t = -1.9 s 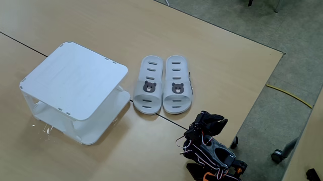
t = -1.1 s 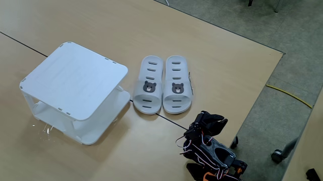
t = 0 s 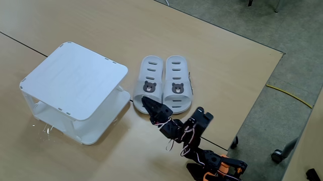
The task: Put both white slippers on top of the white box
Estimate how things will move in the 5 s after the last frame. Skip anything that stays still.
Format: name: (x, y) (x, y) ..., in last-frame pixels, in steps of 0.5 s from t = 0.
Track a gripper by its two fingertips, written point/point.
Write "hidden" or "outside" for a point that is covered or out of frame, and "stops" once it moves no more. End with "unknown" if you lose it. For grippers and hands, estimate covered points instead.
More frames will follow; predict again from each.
white bear slipper: (149, 85) (149, 85) (149, 85) (148, 84) (145, 77) (146, 77) (146, 76) (146, 72) (146, 37) (104, 55) (73, 73)
black robot gripper: (143, 96)/(142, 99) (144, 99)/(143, 104) (146, 98)/(144, 105) (149, 83)/(147, 94) (149, 72)/(148, 86) (148, 70)/(147, 84) (147, 68)/(147, 81) (147, 64)/(146, 71) (148, 29)/(147, 35) (116, 49)/(117, 56) (87, 67)/(89, 73)

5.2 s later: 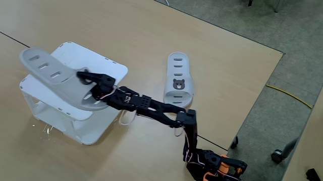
white bear slipper: (65, 81) (61, 79) (61, 84) (61, 89) (65, 92) (69, 93) stops
black robot gripper: (77, 73)/(79, 79) (69, 71)/(71, 78) (68, 75)/(72, 85) (67, 78)/(73, 92) (79, 80)/(85, 96) (95, 83)/(100, 98) (125, 85)/(127, 94) (145, 88)/(143, 91) (159, 91)/(157, 94) (180, 94)/(179, 98) (179, 88)/(176, 96)

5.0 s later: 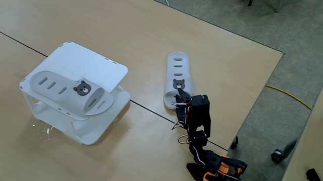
white bear slipper: (179, 81) (179, 81) (179, 81) (175, 79) (173, 62) (171, 35) (129, 41) (97, 44) (85, 55) (87, 54) (87, 64)
black robot gripper: (179, 88)/(176, 96) (181, 76)/(177, 90) (181, 75)/(177, 88) (177, 73)/(174, 82) (175, 57)/(172, 63) (174, 32)/(170, 36) (136, 35)/(133, 40) (105, 38)/(104, 45) (91, 49)/(93, 56) (92, 48)/(94, 56) (91, 51)/(94, 68)

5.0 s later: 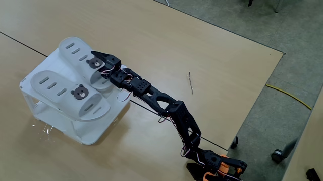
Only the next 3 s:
black robot gripper: (91, 51)/(94, 68) (94, 58)/(98, 74) (116, 63)/(114, 75) (157, 75)/(158, 77) (205, 102)/(210, 103) (225, 118)/(229, 120) (225, 118)/(229, 120)

